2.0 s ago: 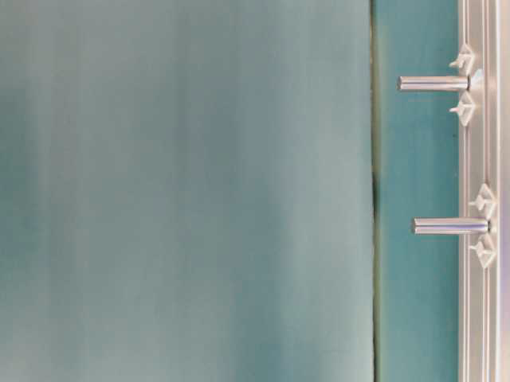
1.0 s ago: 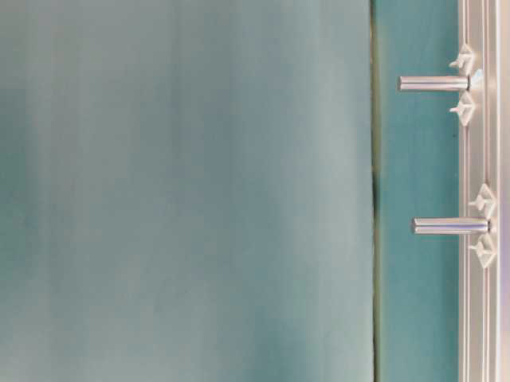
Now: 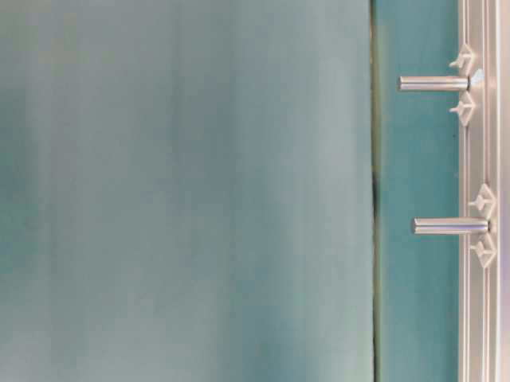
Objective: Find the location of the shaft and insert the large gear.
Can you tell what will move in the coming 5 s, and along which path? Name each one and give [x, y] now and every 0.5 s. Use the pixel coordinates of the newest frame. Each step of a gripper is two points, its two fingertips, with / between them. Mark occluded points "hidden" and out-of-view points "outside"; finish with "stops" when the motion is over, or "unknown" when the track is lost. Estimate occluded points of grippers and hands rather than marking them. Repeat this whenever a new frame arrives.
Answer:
robot's left gripper: outside [347, 372]/[348, 375] [416, 340]/[419, 343] [478, 314]/[482, 317] outside outside outside [498, 255]/outside outside outside outside

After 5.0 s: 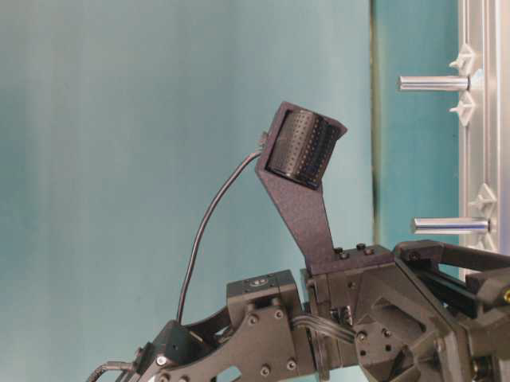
large blue gear: hidden hidden hidden hidden [504, 240] [457, 215] [410, 178] [379, 143] [366, 111] [371, 86] [387, 78]
robot's left gripper: outside outside outside outside [472, 227]/outside [401, 196]/[444, 210] [349, 167]/[379, 178] [329, 127]/[355, 131] [319, 100]/[344, 103] [317, 76]/[342, 77] [341, 69]/[368, 69]

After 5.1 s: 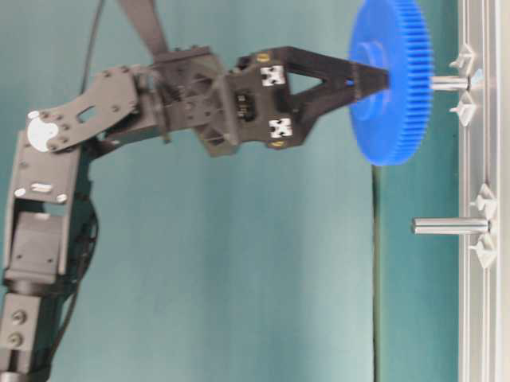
large blue gear: [391, 77] [398, 82] [398, 82] [398, 80] [398, 80] [398, 80] [398, 81] [398, 81] [399, 81] [451, 80] [453, 80]
robot's left gripper: [348, 70]/[376, 70] [361, 88]/[390, 89] [362, 90]/[389, 91] [356, 81]/[383, 81] [354, 82]/[379, 81] [353, 82]/[378, 80] [351, 81]/[378, 79] [351, 81]/[378, 79] [353, 77]/[380, 73] [343, 70]/[371, 63] [339, 69]/[366, 61]

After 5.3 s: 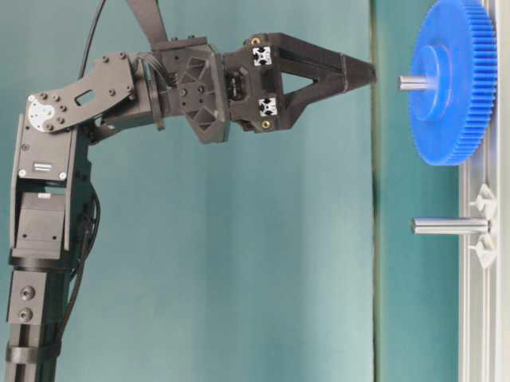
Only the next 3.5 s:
robot's left gripper: [338, 70]/[365, 62] [297, 67]/[317, 59] [251, 67]/[264, 56] [235, 68]/[245, 54] [226, 69]/[235, 52] [227, 68]/[236, 51] [242, 76]/[250, 56] [241, 77]/[250, 56]

